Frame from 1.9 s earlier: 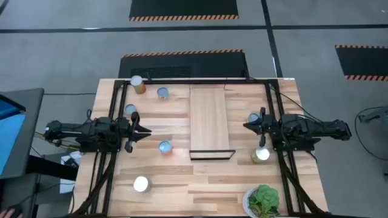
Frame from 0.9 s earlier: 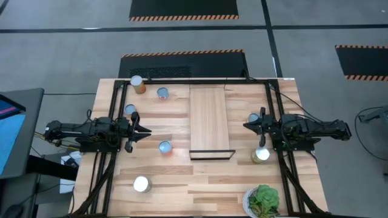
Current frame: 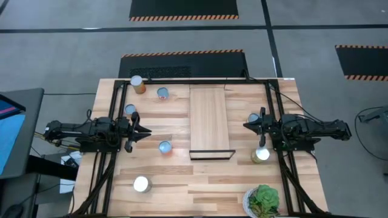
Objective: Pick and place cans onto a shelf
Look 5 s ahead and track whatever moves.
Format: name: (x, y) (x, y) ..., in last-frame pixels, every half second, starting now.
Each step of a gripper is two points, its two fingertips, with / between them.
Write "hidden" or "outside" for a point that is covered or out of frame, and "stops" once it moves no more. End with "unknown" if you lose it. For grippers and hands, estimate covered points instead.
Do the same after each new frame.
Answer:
robot's left gripper: (152, 132)/(151, 134) (152, 132)/(151, 134) (152, 124)/(152, 127) (149, 115)/(150, 117) (149, 116)/(150, 117) (140, 114)/(140, 117) (124, 107)/(125, 110) (120, 95)/(121, 97) (124, 73)/(126, 75) (140, 72)/(142, 74) (135, 69)/(137, 71)
robot's right gripper: (243, 125)/(243, 124) (243, 125)/(243, 124) (243, 125)/(243, 124) (243, 122)/(243, 121) (244, 117)/(244, 116) (250, 118)/(250, 116) (266, 108)/(266, 107) (267, 104)/(267, 103) (257, 88)/(258, 87) (246, 91)/(247, 90) (244, 95)/(244, 94)

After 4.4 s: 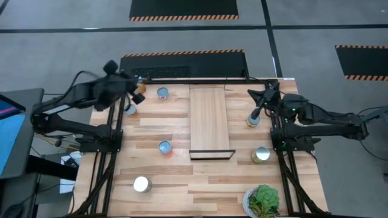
tall orange can: (138, 85) (138, 85) (138, 85) (138, 85) (138, 85) (137, 87) (140, 90) (166, 98) (186, 100) (194, 96) (197, 95)
robot's left gripper: (137, 71)/(139, 74) (136, 68)/(138, 70) (139, 79)/(140, 80) (139, 82)/(142, 86) (139, 83)/(142, 86) (139, 86)/(141, 88) (140, 88)/(140, 88) (164, 95)/(164, 95) (183, 101)/(183, 101) (193, 96)/(193, 96) (195, 97)/(195, 97)
robot's right gripper: (247, 91)/(248, 90) (244, 93)/(245, 92) (243, 98)/(244, 97) (241, 102)/(241, 101) (239, 104)/(240, 104) (239, 105)/(240, 104) (239, 105)/(240, 104) (239, 105)/(240, 104) (239, 104)/(239, 103) (239, 105)/(239, 104) (237, 109)/(238, 108)

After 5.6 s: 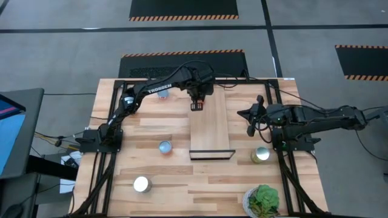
tall silver-lidded can: (142, 185) (142, 185) (142, 185) (142, 185) (142, 185) (151, 170) (159, 155) (164, 146) (165, 145) (168, 144) (171, 143)
small orange can with bluish lid: (166, 148) (166, 148) (166, 148) (166, 148) (166, 148) (166, 148) (168, 143) (173, 135) stops
robot's left gripper: (200, 96)/(200, 97) (194, 96)/(194, 99) (171, 126)/(171, 129) (130, 151)/(131, 153) (127, 194)/(130, 196) (137, 193)/(139, 195) (156, 156)/(158, 158) (163, 150)/(165, 152) (163, 141)/(165, 145) (165, 143)/(168, 148) (166, 143)/(169, 148)
robot's right gripper: (237, 113)/(237, 112) (237, 114)/(237, 112) (241, 117)/(241, 116) stops

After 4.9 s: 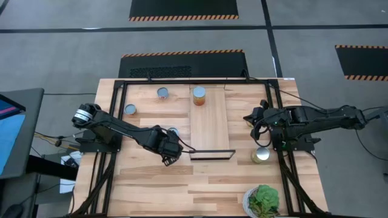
tall silver-lidded can: (170, 144) (174, 139) (184, 126) (197, 120) (203, 121) (204, 121) (205, 120) (209, 109) (211, 105) stops
small orange can with bluish lid: (173, 135) (175, 130) (177, 128) stops
robot's left gripper: (166, 144)/(168, 149) (168, 141)/(168, 141) (181, 120)/(181, 120) (197, 118)/(197, 118) (204, 121)/(204, 122) (204, 124)/(205, 127) (198, 128)/(198, 128) (210, 112)/(210, 112) (193, 120)/(193, 120) (172, 117)/(172, 117) (168, 118)/(168, 118)
robot's right gripper: (243, 119)/(243, 118) (243, 119)/(243, 118) (243, 119)/(243, 118) (242, 118)/(243, 118) (242, 118)/(242, 117) (242, 119)/(242, 118) (242, 119)/(242, 118) (242, 119)/(242, 118) (237, 118)/(237, 117) (223, 109)/(223, 108) (207, 113)/(207, 112)

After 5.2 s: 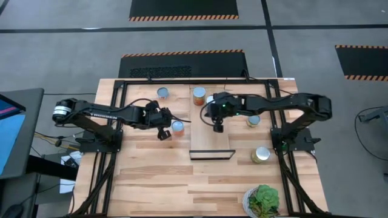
tall silver-lidded can: (212, 104) (212, 104) (213, 99) (214, 97) stops
robot's right gripper: (204, 117)/(204, 116) (207, 110)/(207, 109) (210, 103)/(210, 102) (212, 100)/(212, 99) (226, 109)/(226, 108) (260, 127)/(260, 126) (267, 142)/(267, 141) (263, 154)/(263, 150) (262, 152)/(262, 145) (261, 151)/(261, 147) (260, 147)/(260, 147)

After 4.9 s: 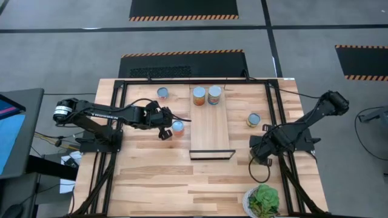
tall green can: (258, 155) (245, 140) (228, 120) (217, 115) (216, 112) stops
robot's left gripper: (168, 119)/(168, 119) (168, 119)/(168, 119) (168, 119)/(168, 119) (169, 120)/(169, 120) (168, 121)/(168, 121) (167, 121)/(167, 121) (167, 121)/(167, 121) (167, 121)/(167, 121) (163, 120)/(163, 120) (164, 96)/(164, 96) (163, 91)/(163, 91)
robot's right gripper: (261, 148)/(261, 147) (249, 135)/(249, 135) (231, 119)/(231, 119) (218, 109)/(219, 108) (219, 104)/(220, 101) (223, 108)/(224, 106) (225, 119)/(225, 117) (221, 115)/(221, 114) (244, 119)/(244, 118) (257, 120)/(258, 120) (256, 125)/(256, 124)

